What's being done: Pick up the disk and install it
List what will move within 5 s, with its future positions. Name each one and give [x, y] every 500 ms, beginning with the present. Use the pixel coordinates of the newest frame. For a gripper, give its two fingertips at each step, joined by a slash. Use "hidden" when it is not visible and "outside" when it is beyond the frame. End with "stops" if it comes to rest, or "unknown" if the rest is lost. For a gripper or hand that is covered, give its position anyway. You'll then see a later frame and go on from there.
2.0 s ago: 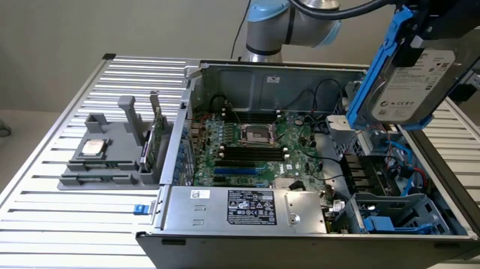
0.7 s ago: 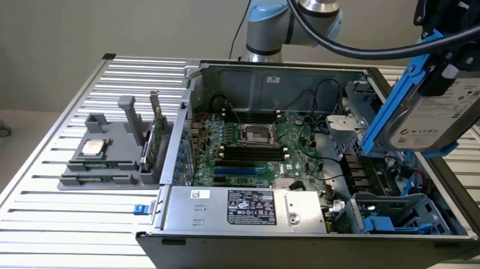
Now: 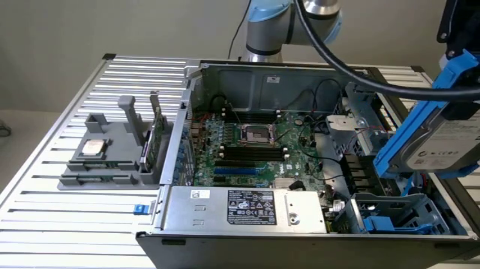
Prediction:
hard disk in blue caddy: [451, 124] [454, 137] [452, 146] [447, 154] [443, 160] [438, 166] [433, 170] [428, 173] [426, 175] stops
black robot gripper: [452, 117]/[446, 110] [454, 132]/[448, 125] [452, 143]/[446, 136] [445, 152]/[439, 144] [441, 157]/[435, 149] [435, 162]/[430, 154] [430, 167]/[424, 159] [425, 172]/[419, 164] [422, 174]/[417, 167] stops

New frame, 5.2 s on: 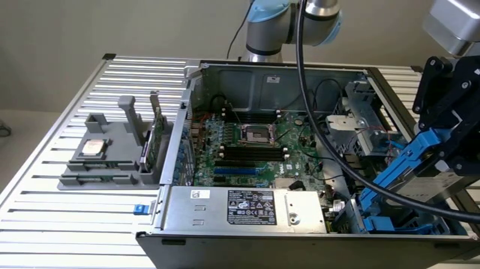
hard disk in blue caddy: [425, 178] [423, 179] [421, 179] [419, 180] [417, 180] [415, 181] stops
black robot gripper: [421, 176]/[416, 169] [419, 177]/[414, 169] [417, 177]/[412, 170] [415, 178]/[410, 170] [413, 178]/[407, 171] [410, 179]/[405, 171] stops

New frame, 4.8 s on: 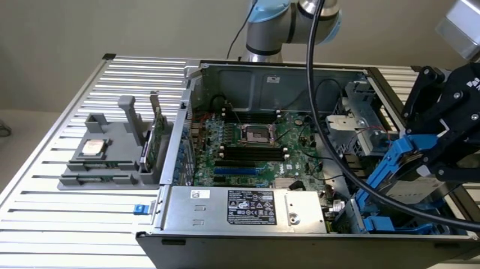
hard disk in blue caddy: [413, 181] [413, 180] [414, 179] [415, 177] [417, 174] [419, 171] [421, 172] [424, 173] [425, 174] stops
black robot gripper: [406, 179]/[401, 172] [406, 179]/[402, 171] [407, 177]/[403, 170] [408, 175]/[403, 167] [411, 171]/[406, 164] [414, 168]/[409, 161] [417, 170]/[413, 162] [421, 171]/[416, 164] [423, 172]/[418, 165] stops

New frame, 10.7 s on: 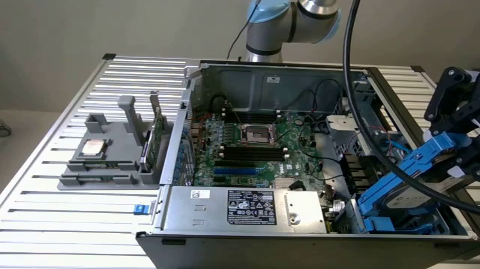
hard disk in blue caddy: [430, 182] [429, 182] [426, 182] [424, 182] [424, 182] [421, 182] [419, 182] [416, 182] [409, 189] [401, 197] [394, 205]
black robot gripper: [432, 181]/[426, 173] [430, 181]/[423, 174] [426, 182]/[421, 175] [424, 182]/[419, 175] [423, 182]/[418, 175] [418, 183]/[413, 176] [414, 183]/[409, 176] [411, 184]/[406, 176] [411, 184]/[402, 171] [410, 185]/[399, 165] [410, 185]/[396, 159]

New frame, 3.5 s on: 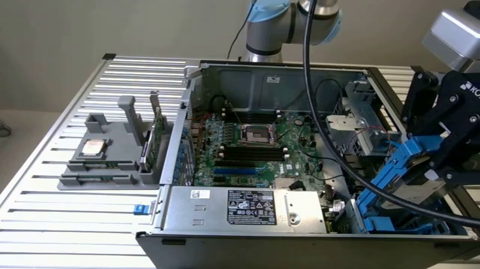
hard disk in blue caddy: [416, 182] [409, 189] [401, 197] [394, 205] [386, 212] [383, 215] stops
black robot gripper: [411, 184]/[406, 176] [411, 184]/[402, 171] [410, 185]/[399, 165] [410, 185]/[396, 159] [410, 186]/[392, 153] [407, 182]/[392, 157] [403, 176]/[393, 168] [404, 175]/[398, 171] [406, 177]/[401, 174] [406, 181]/[401, 177] [406, 185]/[401, 181]

